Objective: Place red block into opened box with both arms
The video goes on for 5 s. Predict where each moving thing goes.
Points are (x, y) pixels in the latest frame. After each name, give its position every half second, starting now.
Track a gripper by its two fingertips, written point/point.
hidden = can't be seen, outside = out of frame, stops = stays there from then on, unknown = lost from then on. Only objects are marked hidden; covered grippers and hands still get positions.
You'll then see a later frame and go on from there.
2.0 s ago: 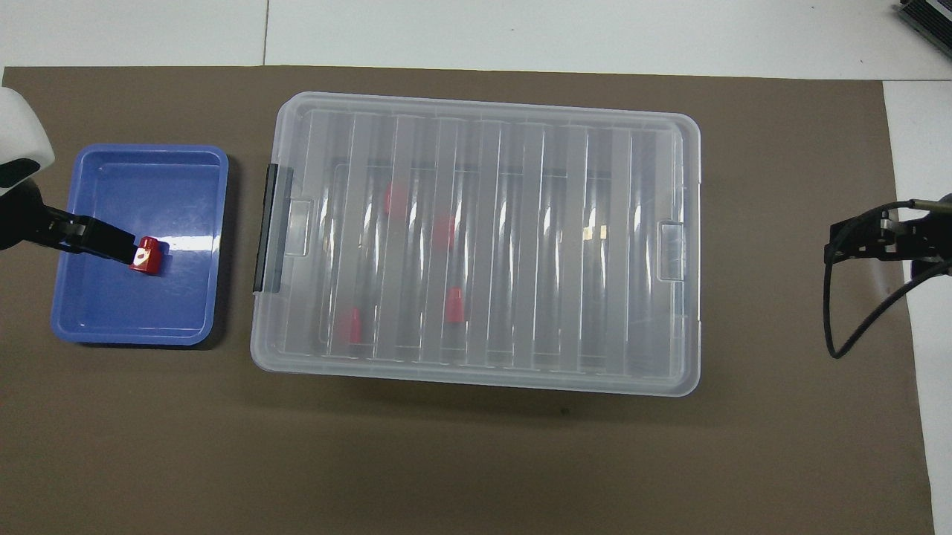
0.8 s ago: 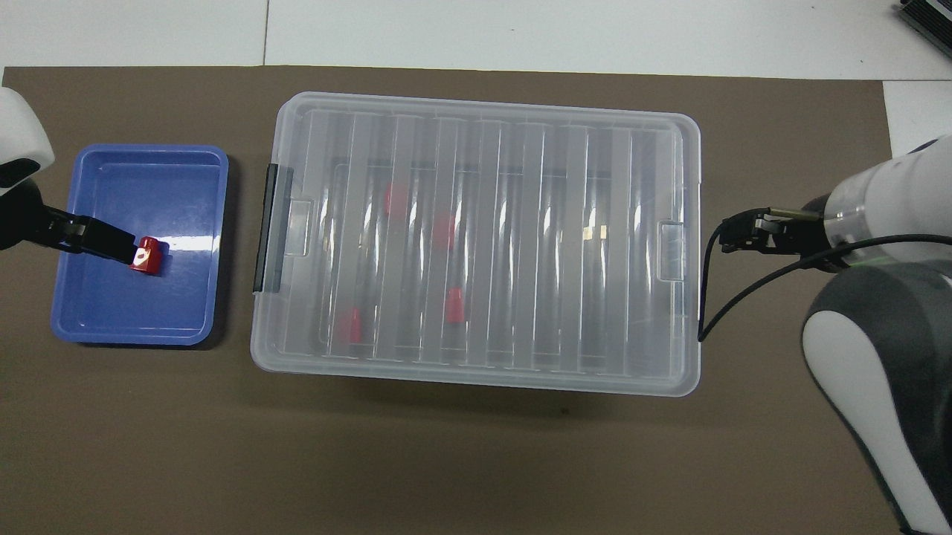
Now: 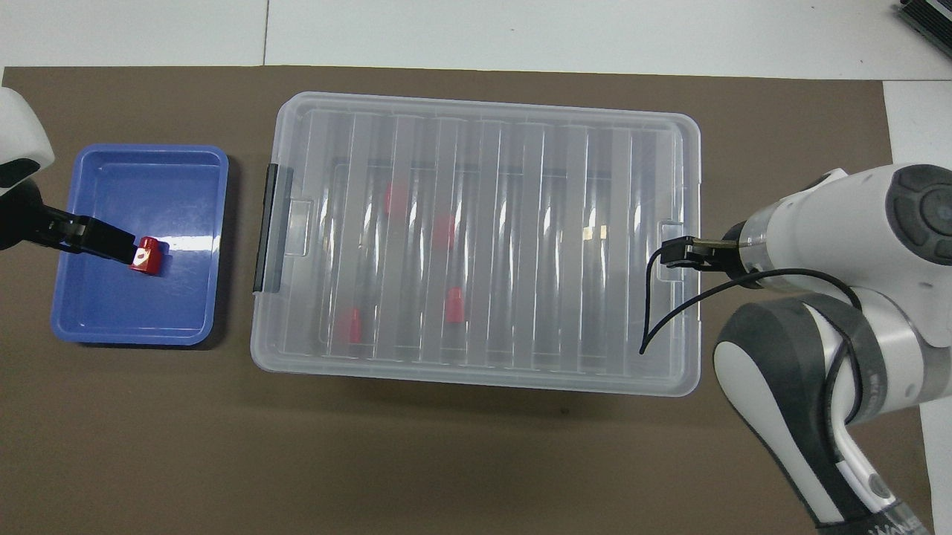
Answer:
clear plastic lid: (482, 244) (487, 244) (551, 247) (619, 252) (648, 253) stops
robot's left gripper: (124, 251)/(44, 235) (124, 251)/(44, 235) (124, 251)/(44, 235) (124, 251)/(44, 235) (124, 251)/(44, 235) (124, 251)/(44, 235) (124, 251)/(44, 235) (124, 251)/(44, 235) (113, 246)/(32, 233) (117, 212)/(47, 209) (157, 232)/(101, 233)
robot's right gripper: (732, 278)/(669, 271) (748, 292)/(686, 287) (809, 296)/(748, 292) (876, 301)/(813, 301) (911, 306)/(846, 306) (925, 286)/(855, 288) (891, 268)/(814, 257) (896, 247)/(817, 226) (914, 250)/(832, 229) (901, 268)/(819, 248) (901, 270)/(819, 250)

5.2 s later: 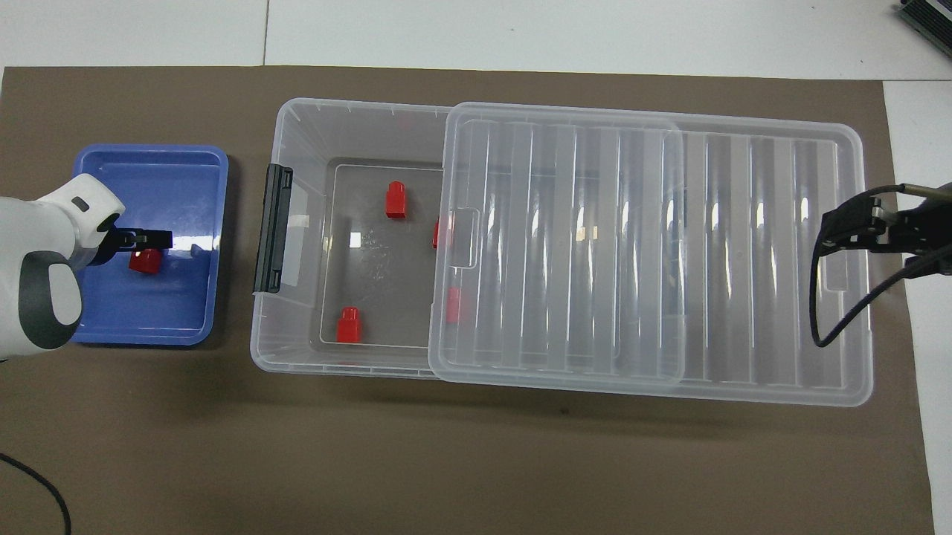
red block: (147, 256) (148, 256) (149, 255) (150, 245) (188, 220) (301, 231) (390, 253) (379, 260) (362, 253) (373, 257) (389, 272)
robot's left gripper: (162, 239)/(108, 241) (166, 252)/(113, 253) (154, 258)/(126, 258) (145, 250)/(125, 250) (192, 212)/(168, 219) (291, 203)/(271, 217) (399, 253)/(380, 264) (380, 254)/(360, 262) (367, 250)/(348, 257) (387, 263)/(368, 268) (398, 275)/(380, 280)

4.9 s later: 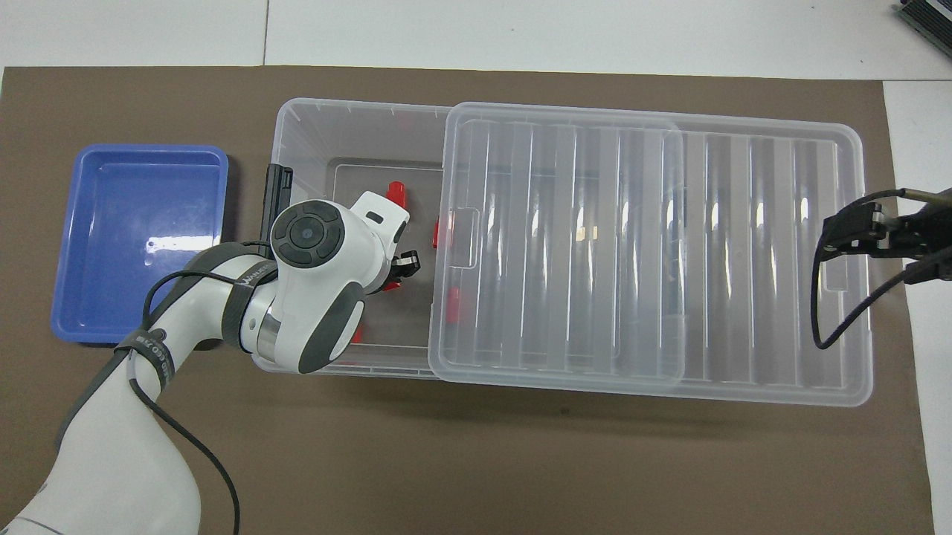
clear plastic lid: (653, 253) (653, 253) (653, 253) (653, 253) (645, 252) (621, 252) (590, 250) (546, 248) (512, 245) (490, 244) (482, 244)
robot's left gripper: (396, 277)/(378, 282) (402, 271)/(375, 279) (381, 246)/(322, 264) (191, 247)/(114, 277) (80, 314)/outside (80, 293)/outside (90, 255)/(5, 258) (90, 257)/(6, 260) (91, 263)/(6, 267) (93, 270)/(8, 273) (84, 273)/outside
robot's right gripper: (900, 276)/(819, 255) (893, 265)/(829, 247) (892, 252)/(889, 251) (896, 255)/(895, 255) (877, 247)/(877, 247) (851, 250)/(850, 250) (801, 254)/(800, 254) (752, 257)/(751, 257) (728, 259)/(727, 259) (710, 260)/(709, 260) (703, 261)/(703, 261)

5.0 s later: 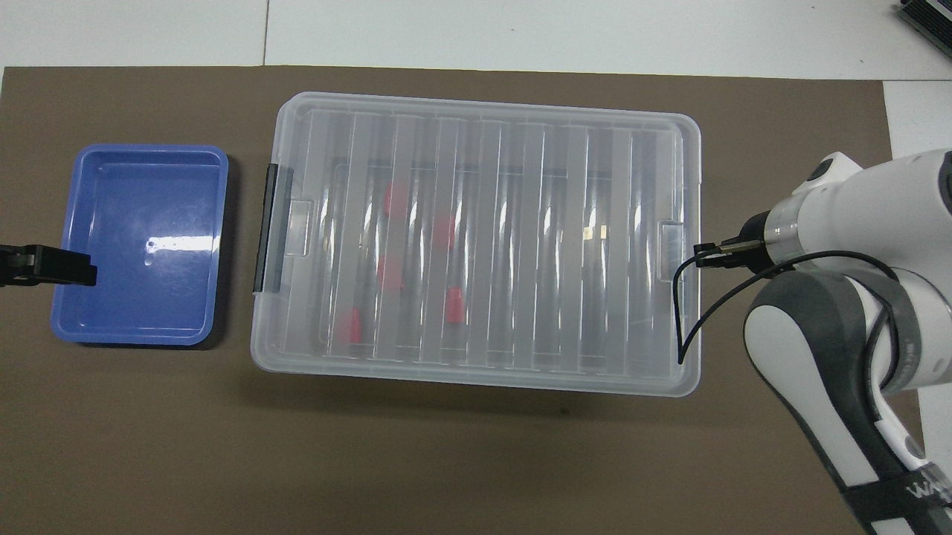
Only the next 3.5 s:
robot's left gripper: (84, 273)/outside (92, 248)/(9, 247) (98, 251)/(15, 249) (89, 251)/(6, 250) stops
robot's right gripper: (703, 261)/(703, 261) (735, 255)/(734, 255) (806, 249)/(788, 245) (913, 249)/(836, 227) (924, 262)/(843, 240) (910, 263)/(828, 249) (908, 271)/(826, 257) (909, 272)/(826, 258)

